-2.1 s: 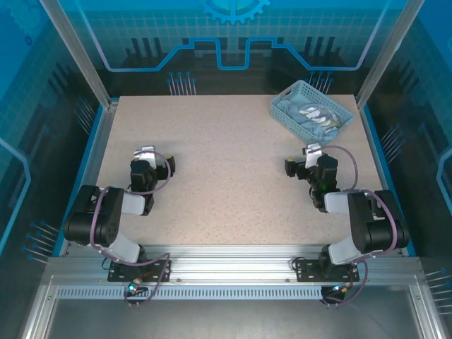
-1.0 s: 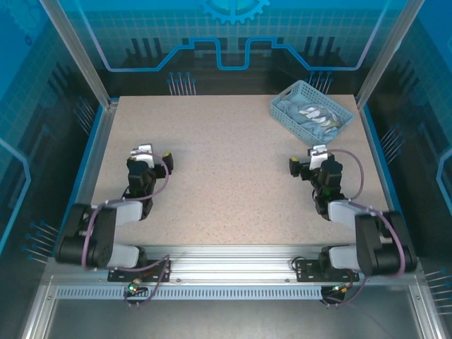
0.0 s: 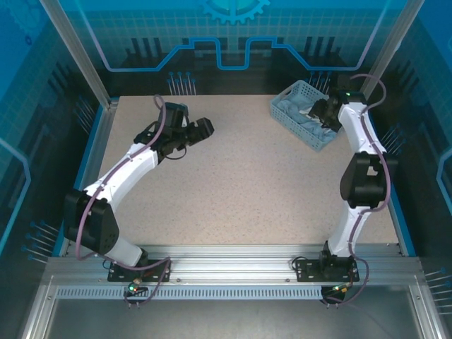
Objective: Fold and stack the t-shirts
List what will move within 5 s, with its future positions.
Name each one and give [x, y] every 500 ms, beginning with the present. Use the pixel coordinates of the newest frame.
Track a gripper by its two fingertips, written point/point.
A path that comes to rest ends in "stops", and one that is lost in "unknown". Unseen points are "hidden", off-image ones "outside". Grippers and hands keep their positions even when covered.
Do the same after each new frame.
blue printed t-shirt: [310, 117] [310, 117] [311, 113] [297, 114] [267, 132] [253, 148] [253, 148] [250, 148] [237, 150] [223, 153] [215, 154]
light blue plastic basket: [312, 115] [312, 115] [312, 115] [311, 115] [308, 118] [304, 124] [304, 124] [306, 123] [316, 122] [327, 120] [334, 120]
robot's left gripper: [191, 138]/[209, 129] [198, 145]/[214, 137] [197, 146]/[213, 139] [193, 142]/[210, 134] [162, 139]/[181, 129] [169, 173]/[187, 164] [198, 188]/[220, 182] [207, 173]/[207, 173] [151, 140]/[151, 139] [145, 147]/[145, 147] [152, 159]/[152, 159]
robot's right gripper: [314, 116]/[329, 125] [307, 128]/[317, 134] [317, 122]/[317, 122] [308, 60]/[308, 60] [198, 129]/[198, 129] [204, 160]/[219, 159] [299, 134]/[313, 143] [304, 148]/[311, 156] [322, 148]/[323, 149] [344, 148]/[345, 149] [345, 139]/[350, 149]

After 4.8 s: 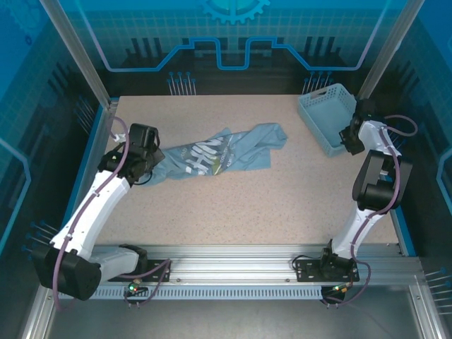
blue printed t-shirt: [215, 154] [215, 154] [215, 154] [214, 154] [206, 152] [205, 142] [205, 133] [203, 138] [201, 143] stops
robot's left gripper: [150, 156]/[150, 156] [152, 159]/[153, 159] [154, 159]/[154, 159] [155, 159]/[155, 159] [147, 121]/[147, 121] [134, 99]/[134, 99] [92, 67]/[92, 67] [160, 48]/[164, 44] [150, 130]/[158, 122] [138, 207]/[147, 197] [147, 205]/[147, 205]
robot's right gripper: [348, 145]/[349, 147] [326, 140]/[334, 151] [269, 165]/[278, 171] [264, 162]/[264, 163] [280, 124]/[281, 124] [314, 99]/[314, 99] [329, 107]/[329, 107] [286, 106]/[292, 113] [286, 146]/[295, 154] [279, 177]/[289, 185] [279, 177]/[289, 186]

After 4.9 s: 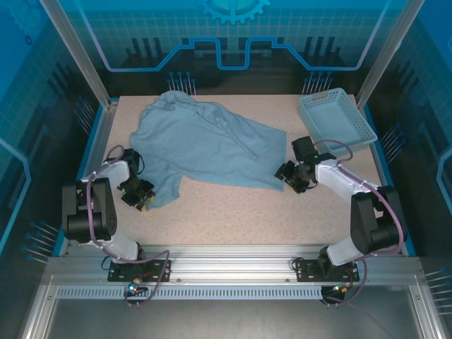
blue printed t-shirt: [201, 145] [201, 145] [202, 148] [204, 150] [205, 151] [205, 150] [204, 149] [201, 140] [204, 121] [191, 141] [202, 93]
robot's left gripper: [144, 207]/[150, 202] [144, 201]/[145, 201] [139, 188]/[139, 188] [132, 171]/[132, 171] [132, 173]/[133, 173] [135, 175]/[136, 175] [137, 175]/[137, 174] [136, 166]/[137, 166] [96, 92]/[96, 91] [43, 20]/[43, 19] [109, 20]/[109, 19]
robot's right gripper: [279, 178]/[290, 186] [276, 186]/[283, 192] [282, 179]/[282, 179] [284, 169]/[285, 169] [287, 188]/[297, 195] [275, 201]/[285, 207] [282, 193]/[282, 193] [286, 170]/[286, 170] [300, 103]/[300, 103] [317, 86]/[317, 86] [300, 57]/[300, 57]

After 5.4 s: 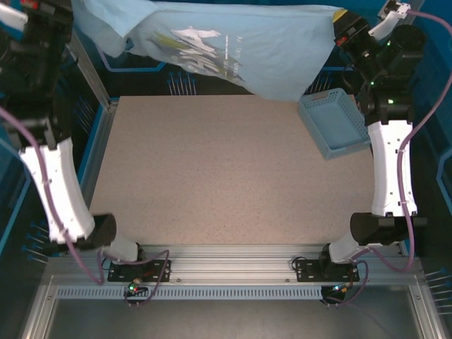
blue printed t-shirt: [215, 44] [209, 128] [201, 139] [193, 144] [186, 149] [203, 143] [178, 61] [211, 147] [223, 164] [227, 169] [227, 169]
robot's left gripper: outside [150, 173]/[150, 173] [169, 206]/[169, 206] [143, 189]/[143, 189] [71, 83]/[71, 83] [126, 33]/[126, 33] outside [156, 182]/[156, 181] [177, 214]/[177, 214] [157, 213]/[167, 199] [175, 141]/[179, 127]
robot's right gripper: [338, 15]/[338, 15] [285, 148]/[285, 148] [294, 182]/[294, 182] [297, 182]/[298, 182] [305, 127]/[305, 127] [285, 95]/[285, 95] [310, 54]/[310, 55] [302, 160]/[302, 160] [318, 186]/[318, 186] [319, 196]/[328, 205] [278, 167]/[288, 172]

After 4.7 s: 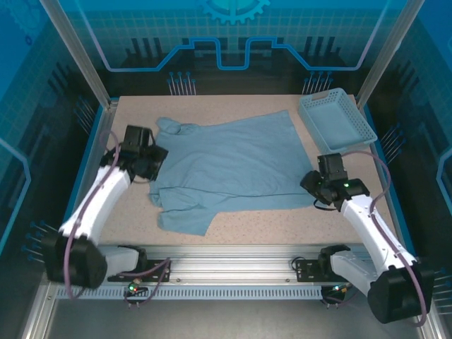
blue printed t-shirt: [227, 169] [227, 169] [227, 169] [227, 168] [227, 168] [227, 167] [227, 167] [220, 152] [217, 147] stops
robot's left gripper: [158, 170]/[164, 156] [183, 137]/[184, 123] [181, 125]/[181, 125] [184, 110]/[184, 110] [201, 116]/[201, 116] [187, 118]/[193, 111] [174, 169]/[176, 166] [166, 138]/[168, 135] [148, 140]/[157, 128] [149, 212]/[158, 200] [155, 207]/[156, 207]
robot's right gripper: [307, 182]/[317, 190] [271, 157]/[280, 161] [269, 158]/[277, 162] [271, 155]/[277, 158] [272, 157]/[278, 160] [281, 153]/[289, 159] [286, 172]/[293, 177] [278, 159]/[284, 163] [277, 139]/[287, 145] [267, 161]/[277, 168] [292, 173]/[302, 181]

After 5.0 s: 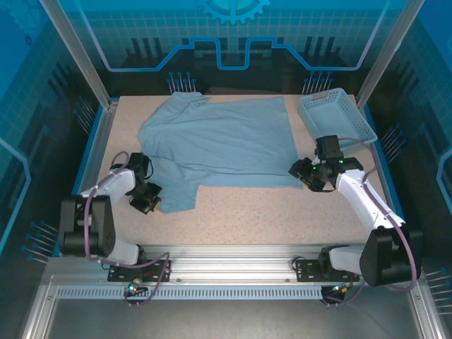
blue printed t-shirt: [216, 148] [212, 153] [210, 155] [210, 155] [214, 160] [219, 160] [221, 153] [221, 148] [220, 144] stops
robot's left gripper: [156, 207]/[156, 207] [150, 227]/[150, 226] [151, 227]/[151, 226] [151, 225]/[151, 225] [152, 224]/[152, 224] [159, 197]/[159, 197] [162, 161]/[162, 161] [162, 144]/[163, 144] [163, 129]/[163, 128] [162, 128]/[162, 127] [164, 122]/[164, 122]
robot's right gripper: [292, 173]/[302, 181] [300, 192]/[307, 199] [295, 197]/[300, 203] [298, 199]/[298, 199] [305, 203]/[305, 203] [308, 211]/[308, 211] [308, 188]/[308, 188] [305, 170]/[305, 171] [303, 161]/[303, 161] [301, 155]/[302, 155] [301, 153]/[301, 153]

